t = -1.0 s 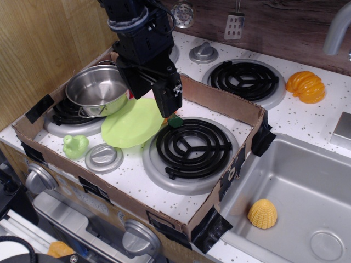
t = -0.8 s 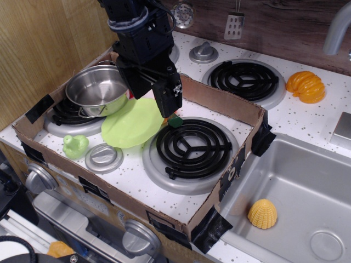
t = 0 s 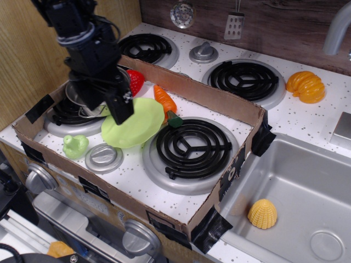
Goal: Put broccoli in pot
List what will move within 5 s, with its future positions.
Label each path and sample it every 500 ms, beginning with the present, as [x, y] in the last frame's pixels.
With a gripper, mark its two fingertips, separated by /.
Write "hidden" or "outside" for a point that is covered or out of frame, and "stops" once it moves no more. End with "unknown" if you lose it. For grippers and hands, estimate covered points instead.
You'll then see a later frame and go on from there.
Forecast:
light green toy broccoli: [76, 146] [76, 146] [76, 146] [71, 145] [67, 145] [76, 124] [63, 84] [73, 69] [103, 88] [98, 98] [98, 100]
black robot gripper: [93, 107]/[124, 121] [80, 122]/[113, 134] [53, 130]/[84, 144] [54, 137]/[81, 148] [56, 144]/[77, 153] [68, 126]/[87, 134] [56, 85]/[76, 94] [63, 66]/[79, 74] [64, 54]/[88, 66] [65, 44]/[91, 56] [64, 34]/[92, 47]

